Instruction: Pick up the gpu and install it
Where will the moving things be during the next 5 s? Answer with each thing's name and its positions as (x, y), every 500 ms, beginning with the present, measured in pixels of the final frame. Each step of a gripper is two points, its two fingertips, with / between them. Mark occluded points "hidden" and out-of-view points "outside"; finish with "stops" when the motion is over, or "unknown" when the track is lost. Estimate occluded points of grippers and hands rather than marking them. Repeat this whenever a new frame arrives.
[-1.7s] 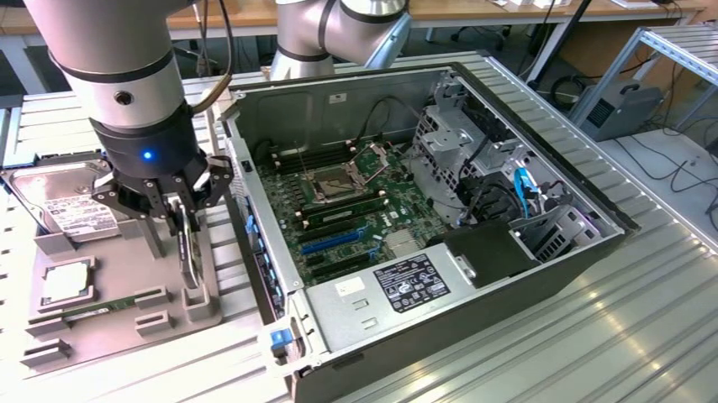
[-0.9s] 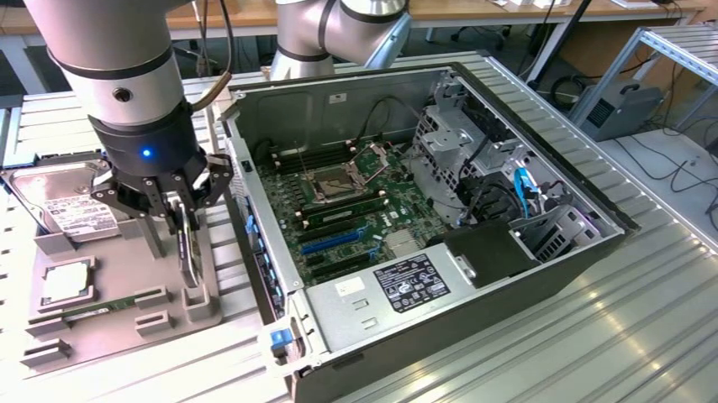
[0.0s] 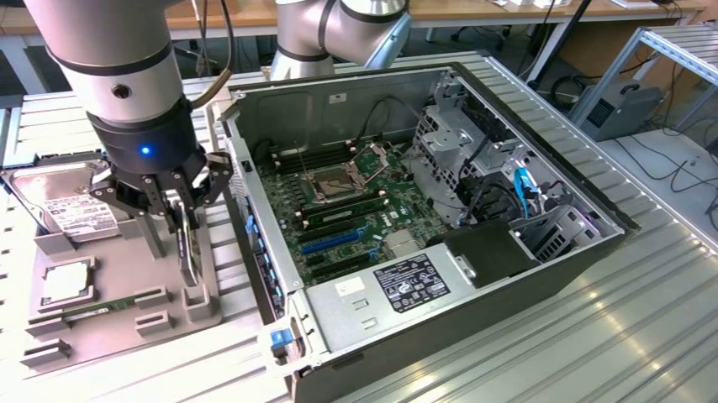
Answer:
graphics card: (185, 240) (185, 239) (185, 238) (185, 237) (184, 237) (184, 236) (184, 236) (184, 234) (183, 230) (182, 226) (181, 222)
gripper: (193, 224)/(177, 227) (192, 223)/(177, 226) (192, 223)/(177, 226) (192, 222)/(176, 225) (192, 221)/(176, 224) (192, 220)/(176, 223) (191, 219)/(176, 222) (191, 219)/(175, 222) (190, 215)/(174, 218) (188, 207)/(171, 210) (186, 201)/(169, 204)

